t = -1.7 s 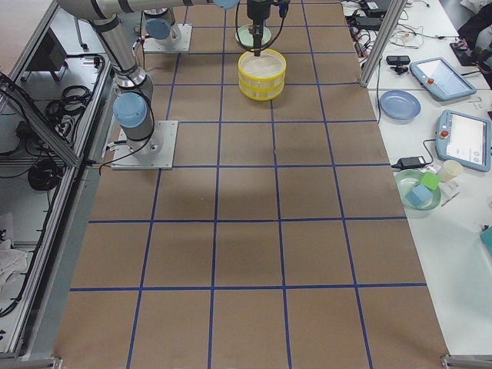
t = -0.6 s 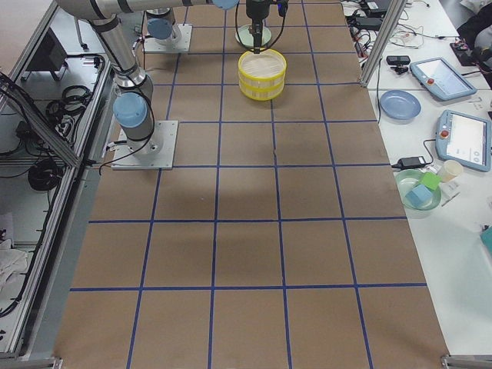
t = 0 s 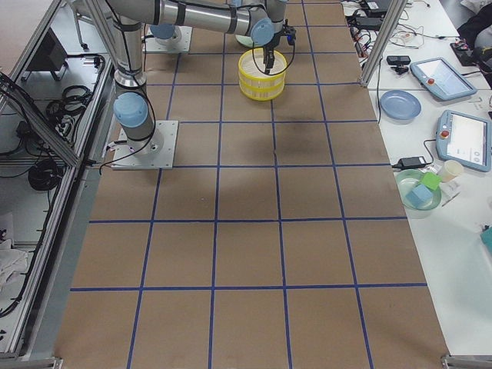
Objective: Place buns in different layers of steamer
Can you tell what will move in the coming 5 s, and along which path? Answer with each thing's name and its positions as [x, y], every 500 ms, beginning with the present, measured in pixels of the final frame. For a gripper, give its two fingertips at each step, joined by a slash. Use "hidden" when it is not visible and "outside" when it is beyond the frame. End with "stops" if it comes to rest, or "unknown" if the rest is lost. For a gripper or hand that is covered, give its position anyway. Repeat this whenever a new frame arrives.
yellow steamer layer with white liner: [262, 69] [264, 69] [266, 68] [268, 77] [270, 96] [269, 101] [268, 101] [268, 100] [267, 93] [265, 85] [265, 76]
left gripper: [267, 75]/[268, 70] [269, 77]/[269, 73] [270, 80]/[271, 77] [273, 91]/[273, 88] [276, 111]/[277, 108] [276, 115]/[276, 112] [274, 116]/[275, 113] [274, 115]/[275, 112] [272, 108]/[273, 105] [269, 99]/[270, 96] [267, 91]/[268, 88]
right gripper: outside outside outside outside [274, 27]/[275, 23] [276, 32]/[277, 28] [278, 40]/[279, 36] [274, 56]/[275, 52] outside outside outside

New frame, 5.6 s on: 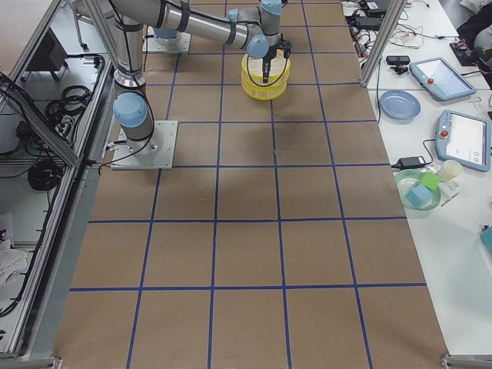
brown bun: hidden hidden hidden hidden hidden hidden [272, 28] [263, 40] [254, 51] [248, 59] [248, 59]
left gripper: [265, 83]/[265, 80] [265, 84]/[265, 81] [267, 80]/[267, 76] [268, 76]/[268, 71] [269, 70]/[269, 66] [266, 54]/[266, 50] [263, 45]/[263, 41] stops
right gripper: outside outside outside outside outside outside [274, 28]/[275, 23] [273, 33]/[274, 28] [273, 38]/[273, 32] [272, 41]/[273, 35] outside

